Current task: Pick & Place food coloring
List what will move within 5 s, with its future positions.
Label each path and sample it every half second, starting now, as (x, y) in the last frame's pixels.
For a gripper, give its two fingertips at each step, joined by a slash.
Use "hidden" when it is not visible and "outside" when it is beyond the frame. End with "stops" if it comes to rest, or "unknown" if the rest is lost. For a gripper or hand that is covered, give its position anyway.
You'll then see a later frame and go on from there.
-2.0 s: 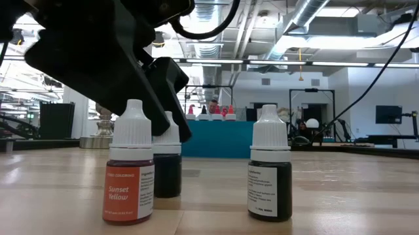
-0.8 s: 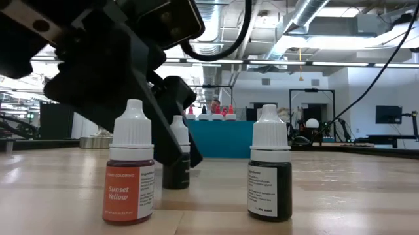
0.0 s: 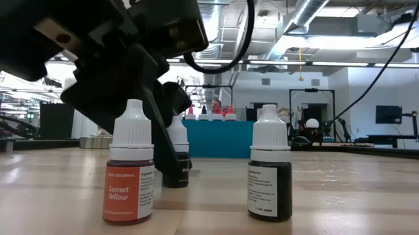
dark food coloring bottle: (176, 153) (182, 152) (188, 151) (191, 149) stops
robot's left gripper: (185, 172)/(171, 173) (187, 171)/(174, 172) (199, 167)/(195, 168) (194, 170)/(195, 173) (190, 167)/(191, 171) (187, 154)/(184, 153) (195, 137)/(193, 134) (193, 137)/(190, 135) (195, 138)/(191, 137) stops

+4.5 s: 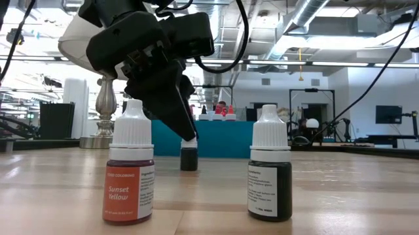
dark food coloring bottle: (189, 148) (190, 147) (192, 145) (203, 102) (206, 100) (205, 111) (205, 121) hidden hidden hidden hidden
robot's left gripper: (195, 140)/(191, 140) (194, 140)/(192, 140) (195, 139)/(194, 138) (208, 93)/(208, 91) (207, 83)/(209, 81) (205, 106)/(207, 105) (203, 117)/(206, 117) (200, 130)/(202, 130) (198, 131)/(202, 131) (197, 130)/(202, 130) (209, 106)/(214, 105)
robot's right gripper: outside outside outside outside outside/(340, 1) outside/(334, 3) stops

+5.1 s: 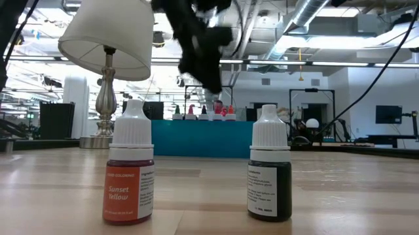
robot's left gripper: (213, 95)/(218, 94) (213, 29)/(210, 19) (200, 10)/outside (197, 1)/outside outside outside (187, 0)/outside (187, 0)/outside (188, 1)/outside (182, 10)/(180, 2) outside
robot's right gripper: outside/(337, 4) outside outside outside outside outside outside outside outside (406, 83)/(397, 86) (299, 64)/(296, 67)

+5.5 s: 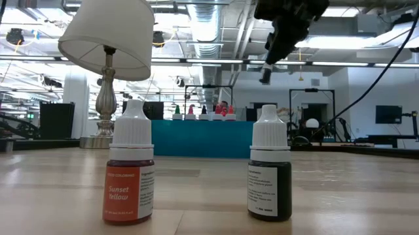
dark food coloring bottle: (266, 72) (246, 66) (238, 97) hidden hidden hidden hidden hidden hidden hidden hidden
robot's right gripper: (269, 64)/(268, 66) (248, 59)/(248, 61) (240, 89)/(240, 90) (235, 116)/(236, 116) (238, 122)/(239, 123) (238, 126)/(239, 126) (238, 131)/(239, 131) (238, 139)/(239, 139) (238, 138)/(240, 138) (239, 129)/(242, 129) (241, 72)/(242, 76)

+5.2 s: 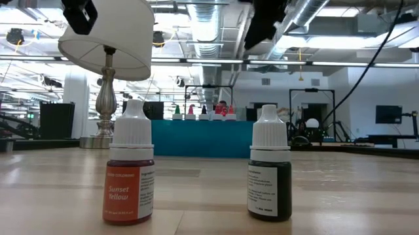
Sunset Yellow food coloring bottle: (130, 165) (130, 165) (130, 165) (130, 165) (130, 165) (130, 165) (131, 165) (131, 165) (136, 158) (166, 100) (175, 75)
robot's left gripper: outside outside outside outside (175, 77)/(164, 55) (175, 124)/(156, 110) (154, 137)/(130, 128) (143, 162)/(121, 159) (148, 159)/(132, 156) (178, 93)/(177, 86) (175, 65)/(178, 65)
robot's right gripper: (245, 46)/(245, 52) outside/(268, 7) outside outside outside/(393, 1) outside/(389, 3) outside/(388, 3) outside/(385, 3) outside/(382, 5) outside/(382, 4) outside/(372, 2)

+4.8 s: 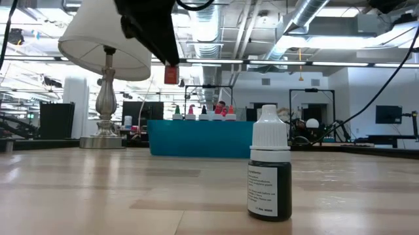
Sunset Yellow food coloring bottle: (172, 68) (180, 87) (173, 104) (168, 114) hidden hidden hidden hidden hidden hidden hidden
robot's left gripper: (172, 69)/(174, 66) (178, 84)/(181, 84) (177, 98)/(181, 98) (168, 115)/(172, 115) (167, 124)/(171, 125) (169, 123)/(173, 124) (165, 131)/(169, 131) (165, 134)/(169, 134) (165, 134)/(170, 134) (170, 129)/(179, 129) (182, 107)/(190, 106)
robot's right gripper: outside/(377, 3) outside/(354, 10) (349, 7)/(343, 18) stops

